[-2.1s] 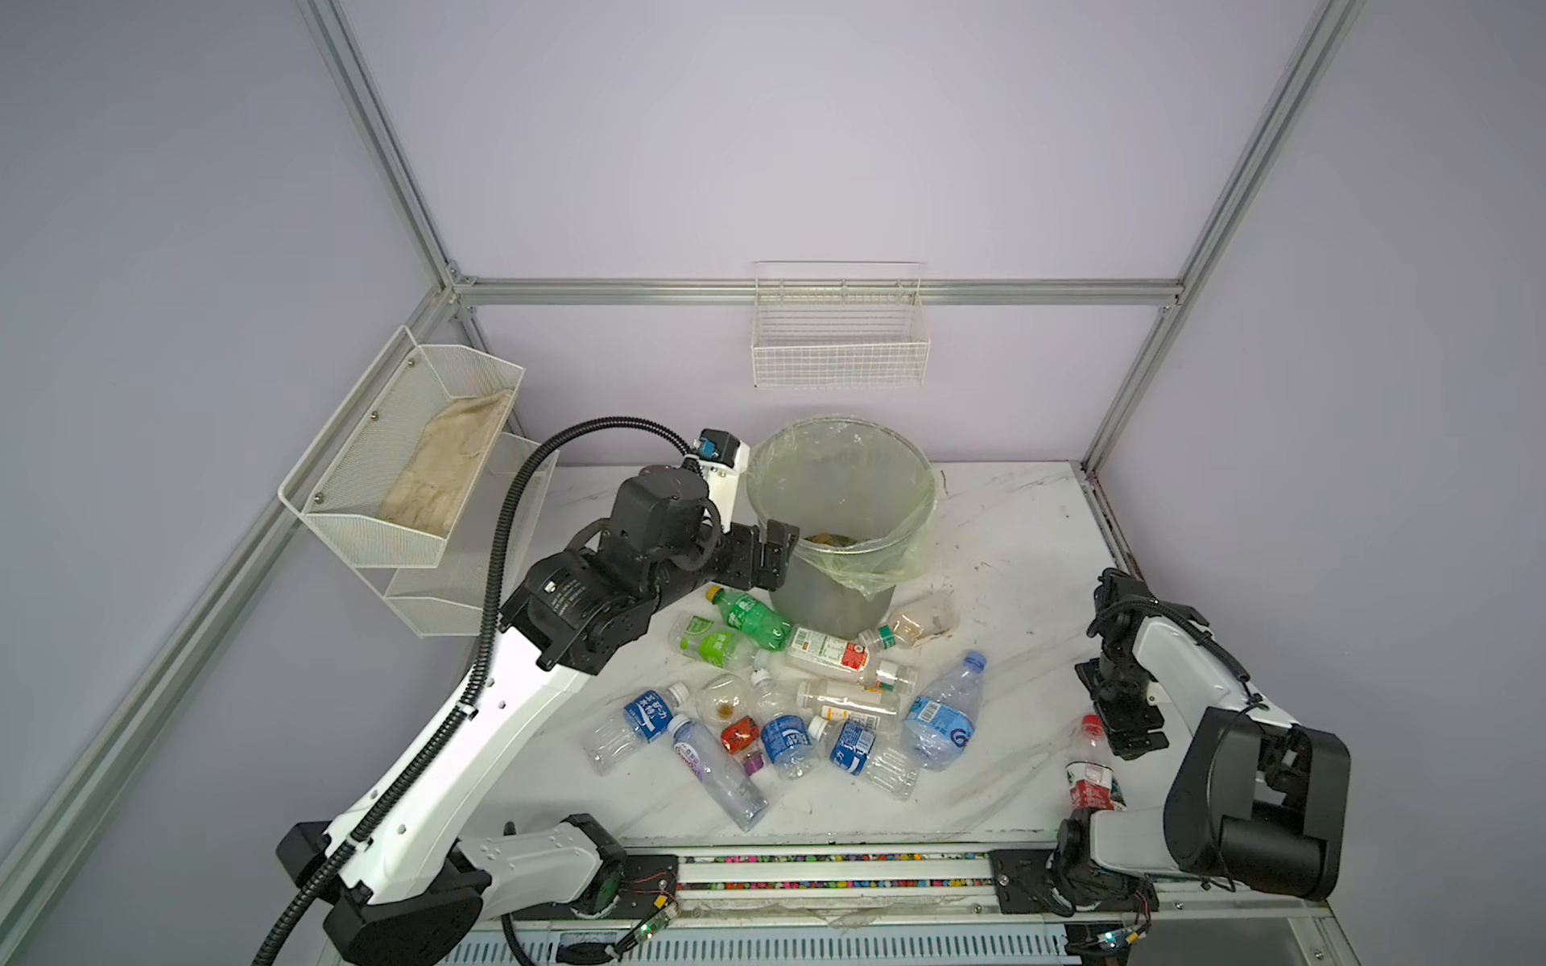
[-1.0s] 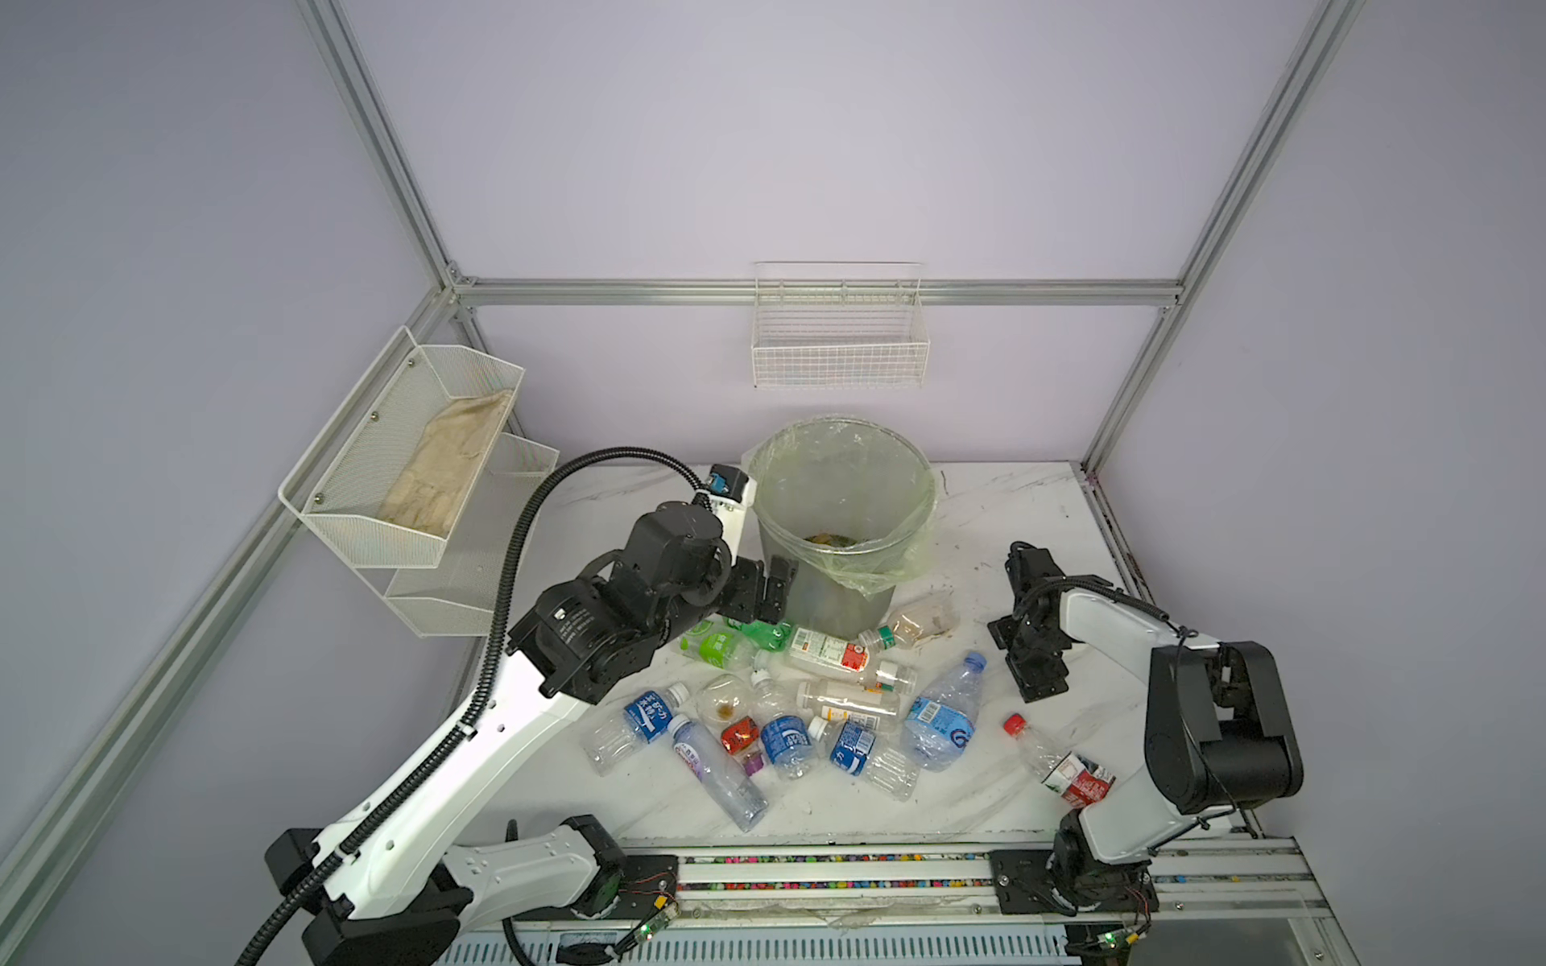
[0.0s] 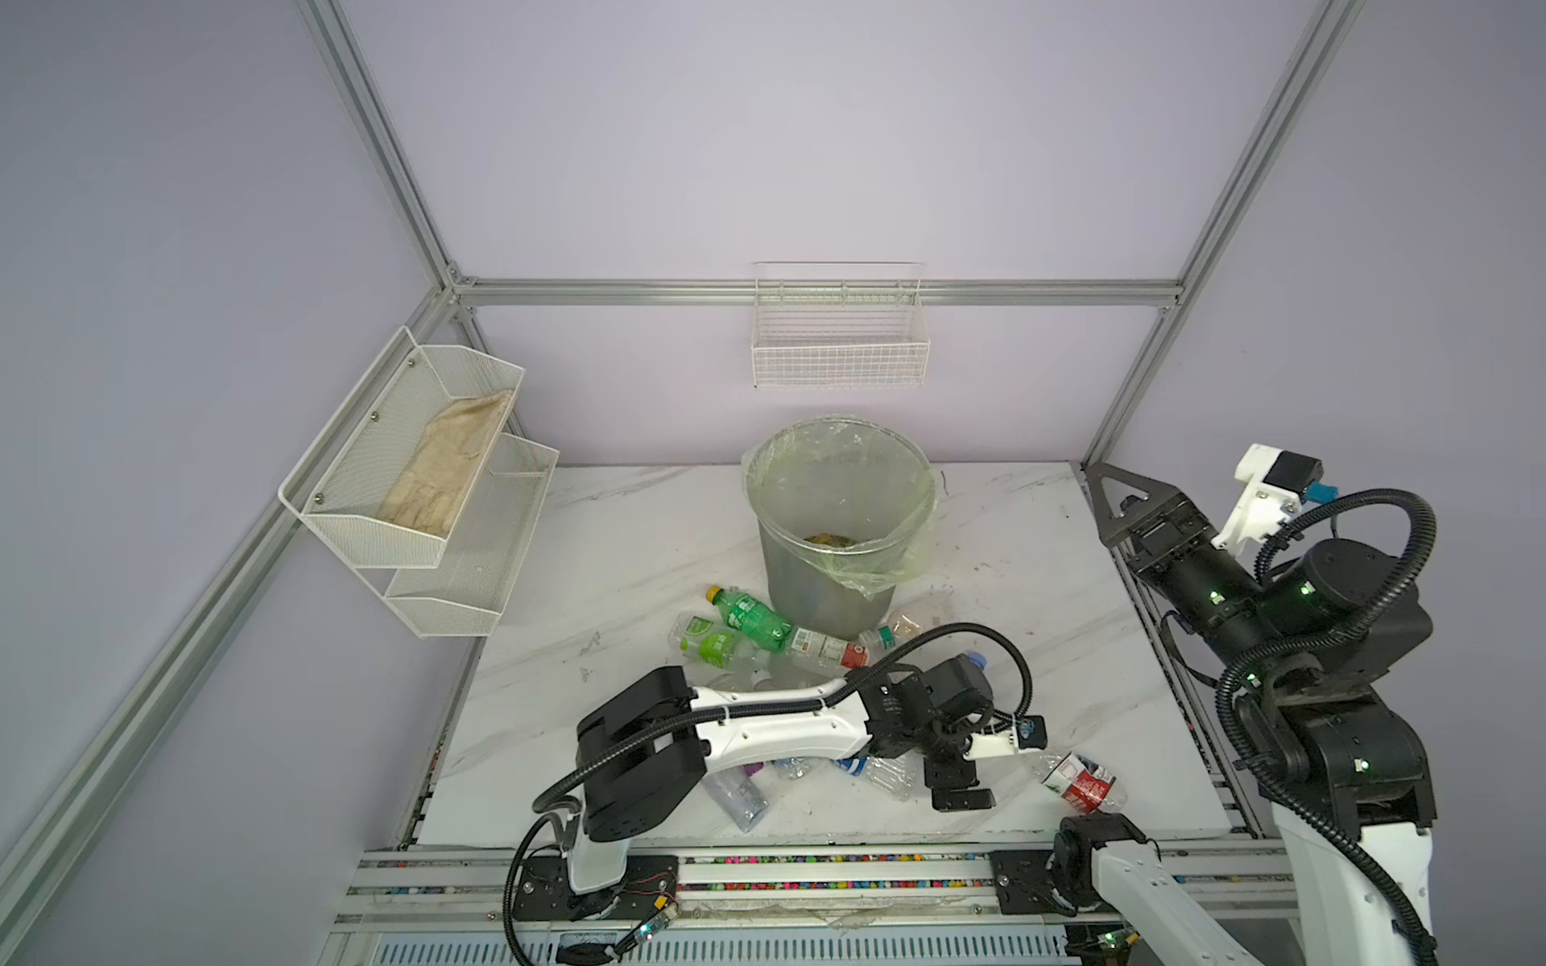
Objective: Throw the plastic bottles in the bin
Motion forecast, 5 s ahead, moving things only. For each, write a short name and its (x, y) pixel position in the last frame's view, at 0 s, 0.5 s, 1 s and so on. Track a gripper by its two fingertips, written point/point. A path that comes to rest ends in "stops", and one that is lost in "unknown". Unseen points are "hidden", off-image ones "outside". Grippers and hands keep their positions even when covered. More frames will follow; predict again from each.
red-label clear bottle: (1063, 763) (1063, 763) (1063, 763) (1065, 759) (1069, 753) (1074, 746) (1056, 717) (1030, 679) (1002, 636) (960, 554) (882, 470)
robot's left gripper: (985, 724)/(992, 801) (1049, 727)/(1045, 804) (1052, 724)/(1043, 795) (1067, 712)/(1057, 782) (1058, 723)/(1049, 786) (1051, 738)/(1048, 766) (1027, 726)/(1026, 752) (1004, 671)/(1008, 694) (976, 644)/(983, 667) (946, 569)/(959, 594) (850, 480)/(875, 503)
robot's right gripper: (1092, 467)/(1124, 499) (1081, 488)/(1106, 504) (1066, 497)/(1089, 511) (1058, 499)/(1082, 515) (1057, 497)/(1081, 514) (1059, 492)/(1083, 513) (1067, 490)/(1093, 512) (1118, 472)/(1150, 488) (1126, 472)/(1164, 491) (1127, 473)/(1166, 493) (1103, 481)/(1143, 503)

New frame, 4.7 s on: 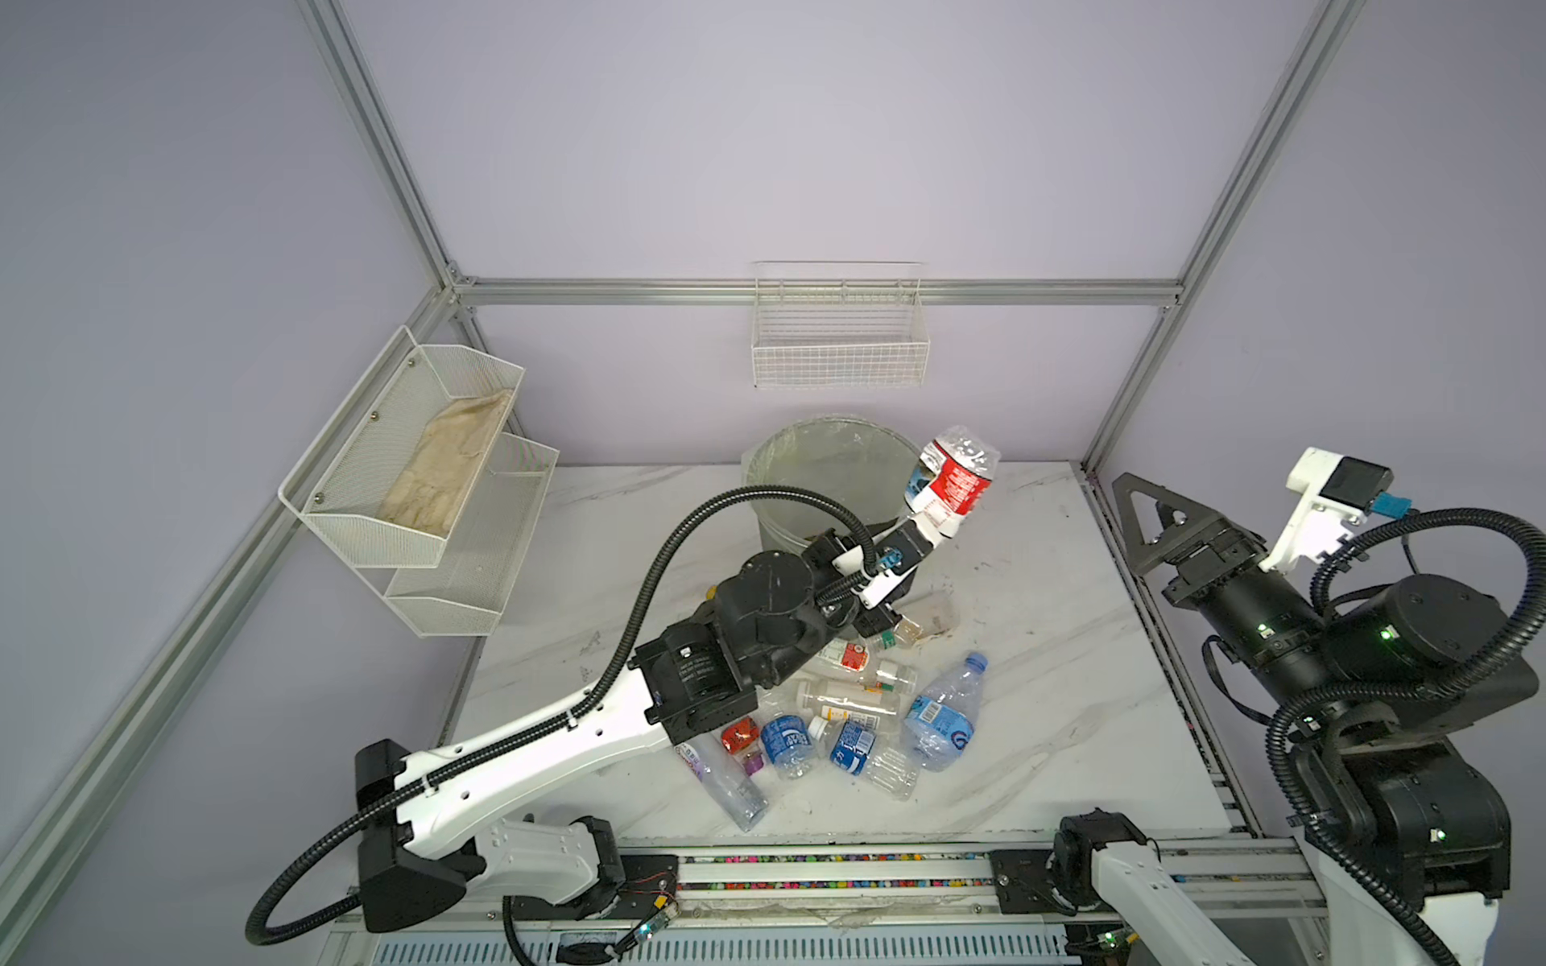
red-label clear bottle: (935, 505) (836, 440) (836, 452) (836, 464) (834, 489) (832, 519) (831, 536) stops
robot's left gripper: (904, 519)/(924, 543) (813, 464)/(842, 484) (803, 437)/(831, 454) (815, 418)/(848, 434) (771, 428)/(845, 461) (720, 459)/(798, 490) (669, 556)/(745, 573) (643, 628)/(715, 636) (612, 659)/(682, 661) (599, 666)/(671, 670) (598, 666)/(670, 670)
robot's right gripper: (1117, 476)/(1157, 497) (1084, 489)/(1125, 512) (1047, 507)/(1088, 536) (1050, 516)/(1090, 543) (1047, 519)/(1088, 546) (1018, 545)/(1059, 583) (997, 603)/(1043, 643) (984, 660)/(1029, 699) (967, 679)/(1010, 715) (931, 695)/(974, 726) (930, 695)/(963, 720)

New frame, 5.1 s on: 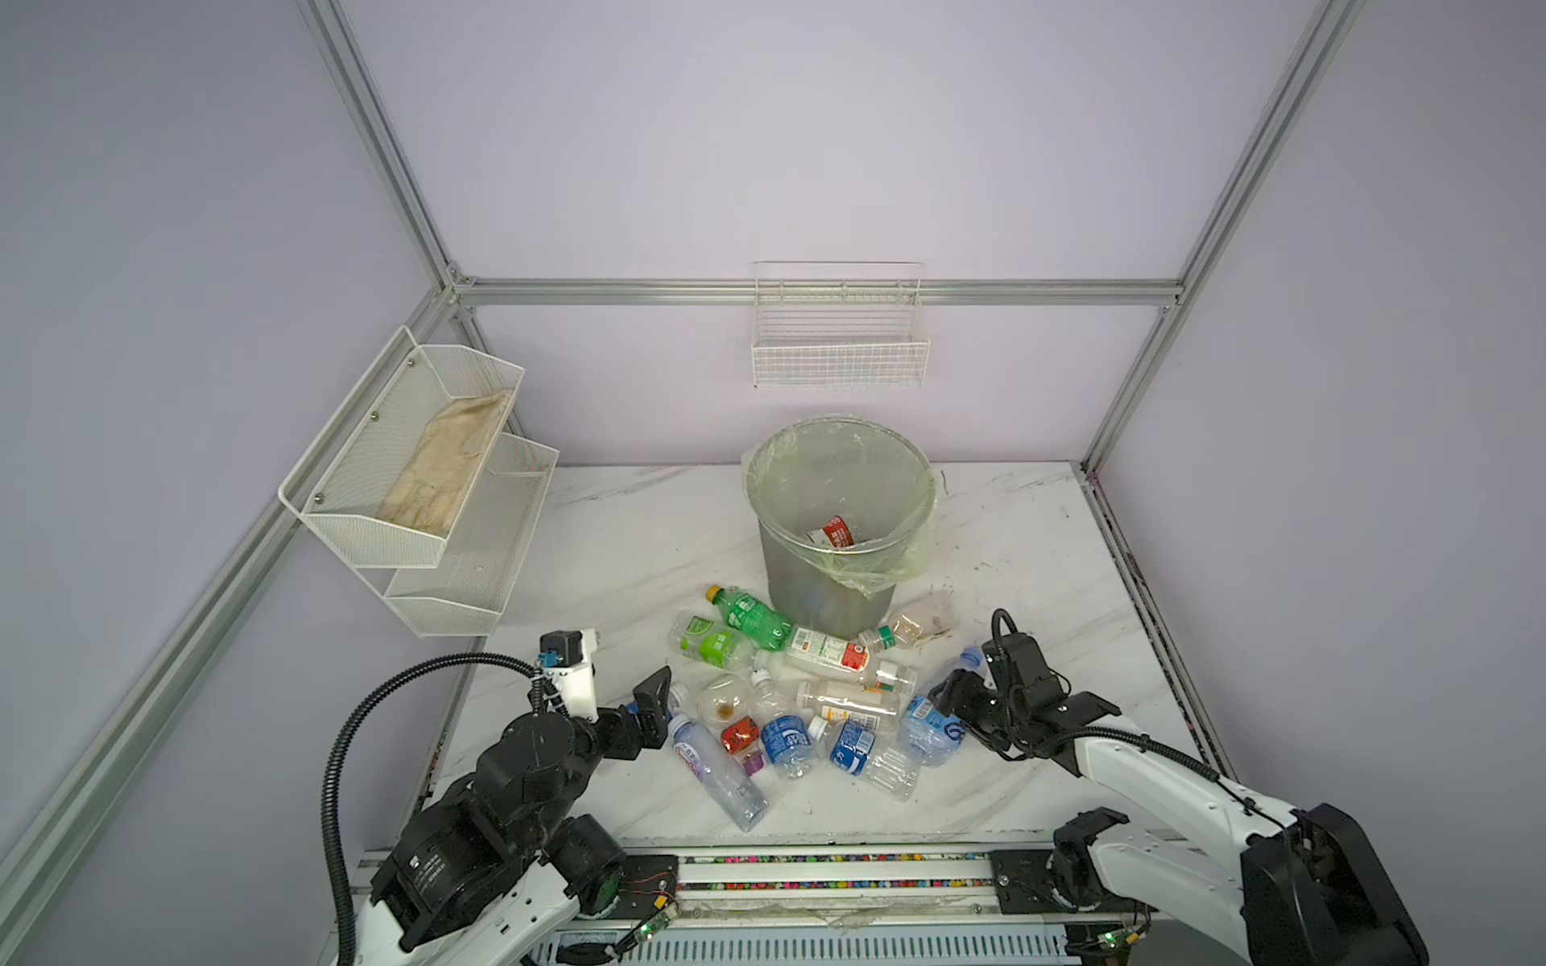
large blue-cap bottle: (940, 710) (954, 701) (987, 647) (1020, 579) (1021, 518) (975, 490) (912, 478) (857, 468) (831, 463) (818, 463) (819, 521)
robot's right gripper: (931, 695)/(962, 719) (953, 693)/(968, 706) (982, 640)/(996, 651) (1019, 568)/(1034, 576) (1008, 511)/(1021, 518) (985, 477)/(996, 484) (905, 464)/(918, 470) (853, 463)/(867, 467) (824, 456)/(839, 459) (808, 445)/(824, 448) (764, 471)/(832, 472)

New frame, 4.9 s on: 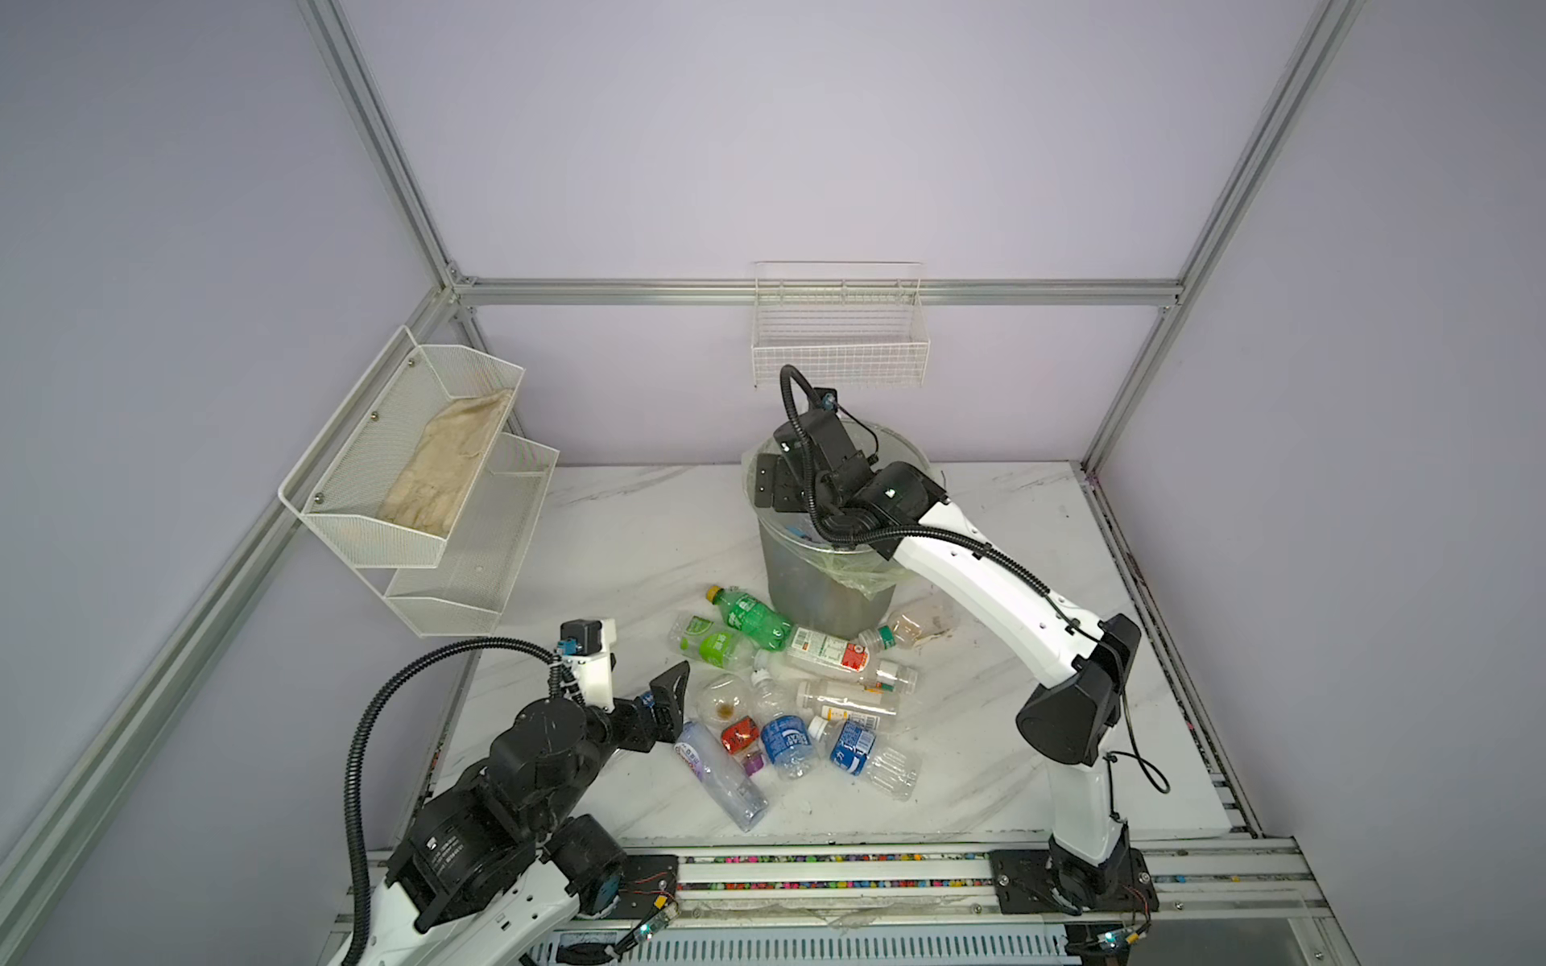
blue-label white-cap bottle: (635, 724) (635, 724) (635, 724) (635, 724) (636, 724) (657, 696) (666, 676) stops
robot's left gripper: (618, 657)/(689, 665) (618, 657)/(688, 665) (621, 680)/(692, 673) (569, 720)/(618, 667) (578, 758)/(613, 696) (625, 749)/(656, 690) (634, 727)/(671, 675) (614, 707)/(661, 661) (626, 653)/(686, 633) (632, 653)/(693, 639) (656, 667)/(713, 658)
robot's right gripper: (762, 470)/(829, 472) (790, 455)/(860, 461) (806, 471)/(875, 473) (823, 517)/(891, 513) (833, 533)/(899, 528) (828, 528)/(893, 526) (827, 530)/(892, 528) (828, 532)/(893, 531) (835, 533)/(898, 526) (840, 536)/(901, 528) (847, 539)/(908, 531)

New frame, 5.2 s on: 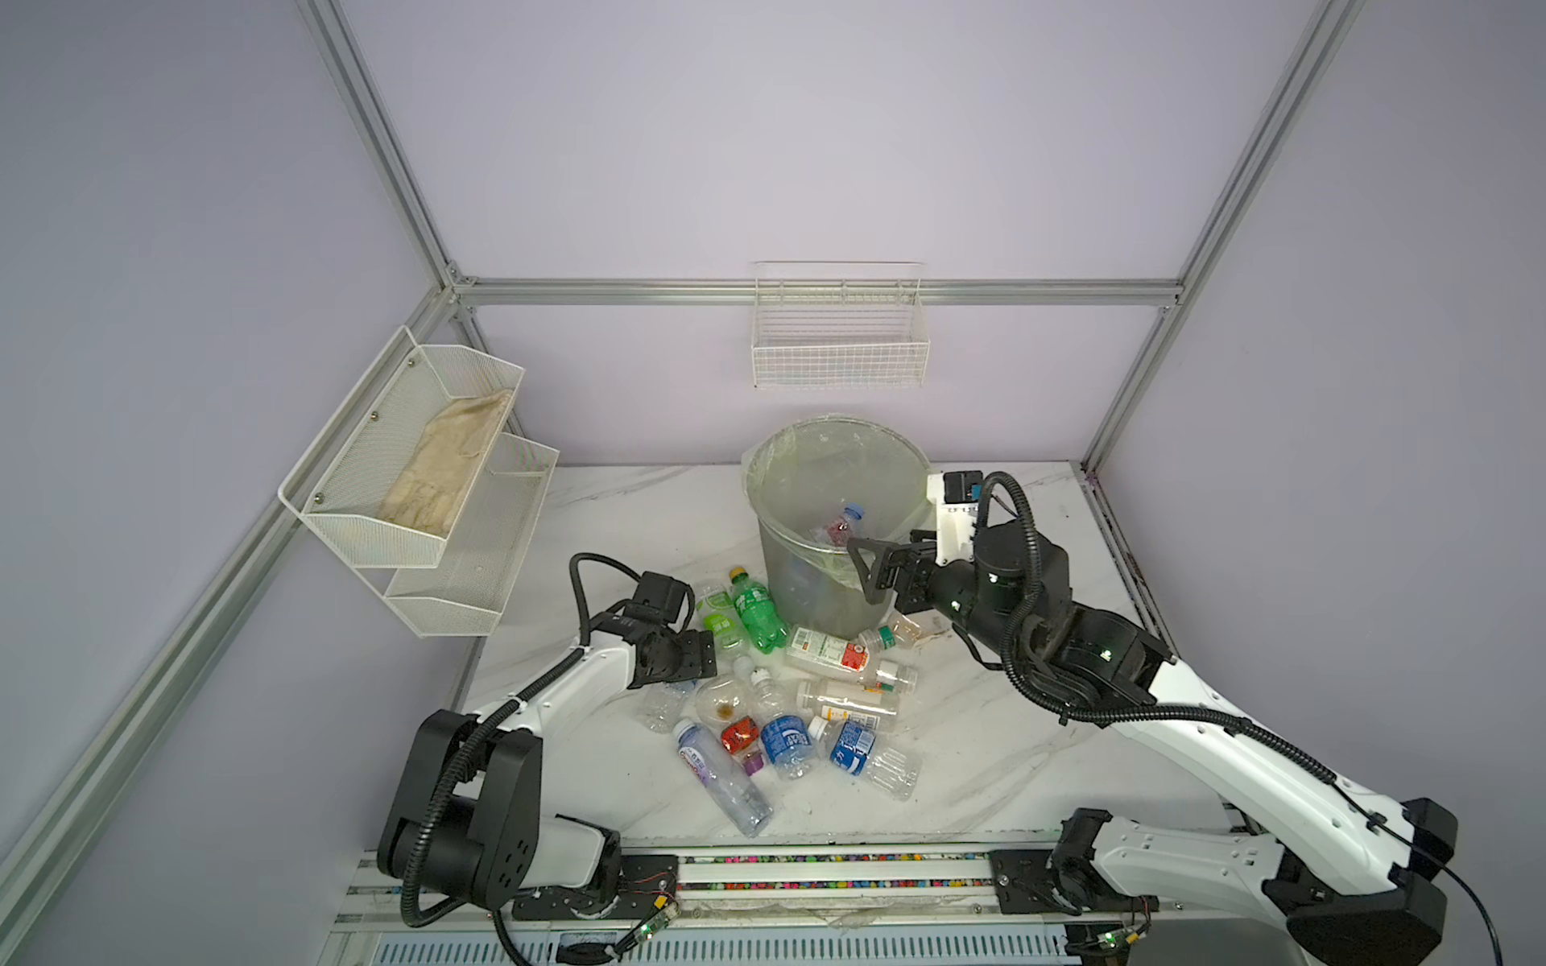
blue-label white-cap bottle: (672, 683) (672, 683) (669, 679) (649, 640) (642, 557) (652, 479) (702, 431) (798, 425) (818, 461) (832, 499) (838, 519)
robot's left gripper: (656, 669)/(710, 661) (655, 674)/(700, 667) (654, 667)/(687, 661) (627, 631)/(662, 624) (625, 551)/(661, 547) (635, 464)/(670, 468) (684, 416)/(714, 422) (784, 405)/(815, 418) (845, 398)/(876, 410) (822, 420)/(889, 444) (750, 430)/(824, 457)
robot's right gripper: (849, 543)/(909, 535) (854, 543)/(914, 536) (855, 541)/(915, 535) (863, 538)/(923, 533) (871, 547)/(930, 544) (877, 556)/(935, 556) (885, 555)/(942, 555) (892, 560)/(951, 561) (898, 561)/(958, 562) (929, 560)/(990, 563) (928, 561)/(989, 564)

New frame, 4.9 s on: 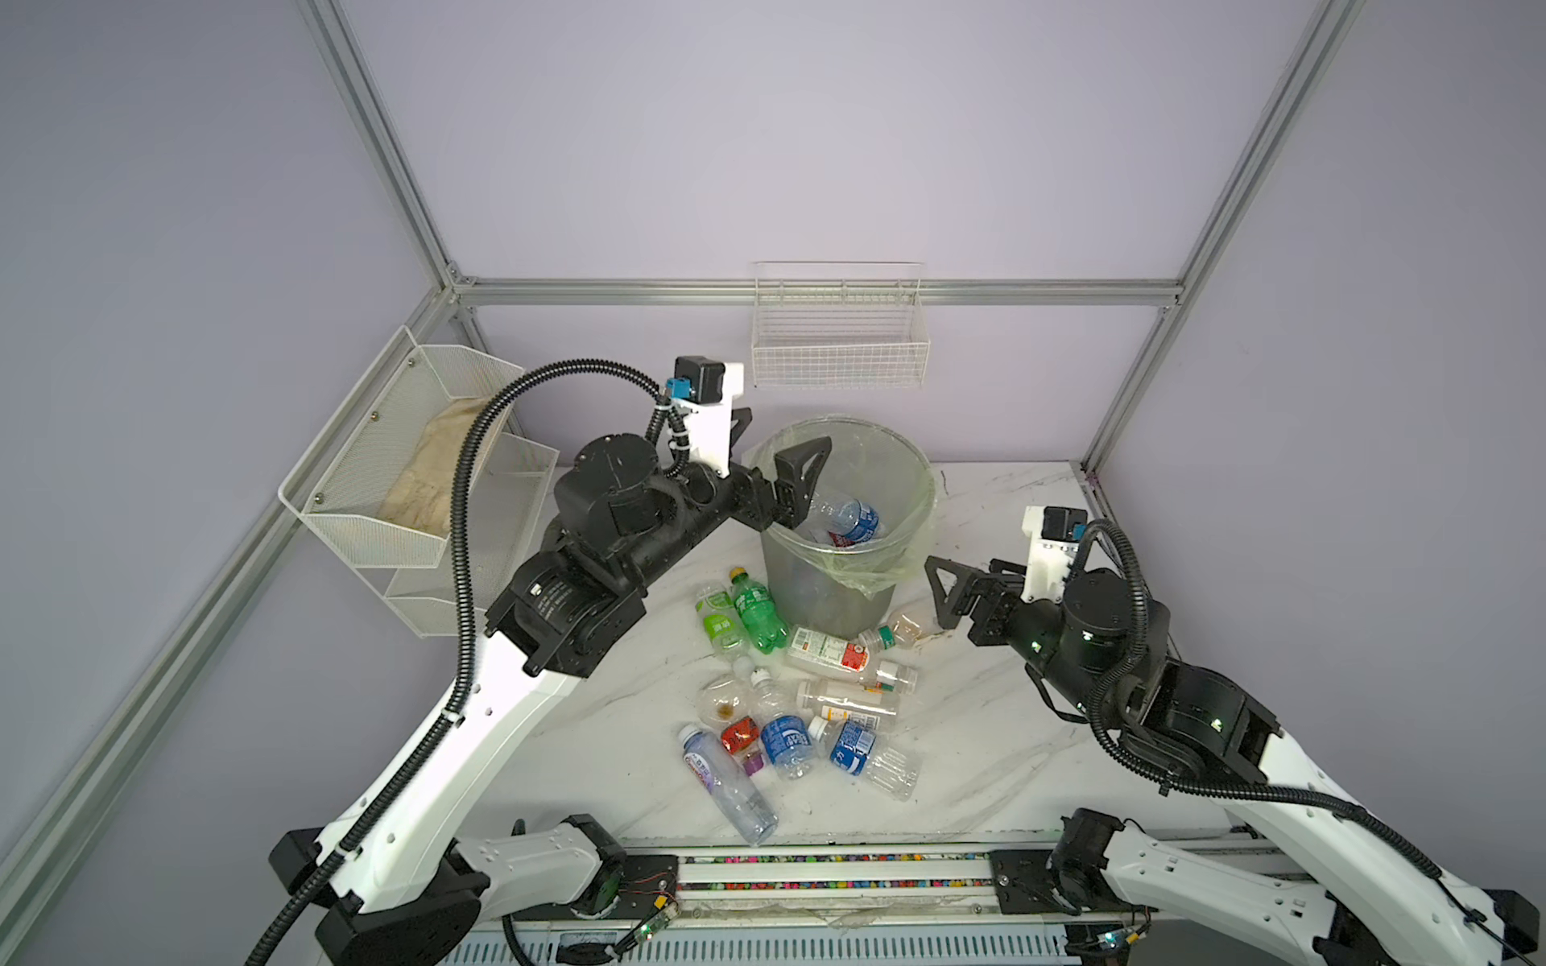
robot's left gripper: (752, 413)/(828, 442) (747, 532)/(811, 544) (786, 563)/(841, 568) (811, 555)/(862, 560) (809, 563)/(861, 571) (779, 541)/(834, 553) (704, 589)/(764, 596) (624, 621)/(683, 602) (601, 636)/(665, 617) (567, 635)/(640, 624) (558, 650)/(633, 640)
robot's right gripper: (927, 561)/(989, 564) (921, 562)/(983, 566) (921, 562)/(982, 566) (925, 561)/(986, 565) (929, 564)/(991, 568) (916, 572)/(979, 570) (853, 623)/(911, 606) (795, 708)/(845, 671) (752, 786)/(799, 735) (715, 811)/(759, 760) (698, 806)/(742, 757)

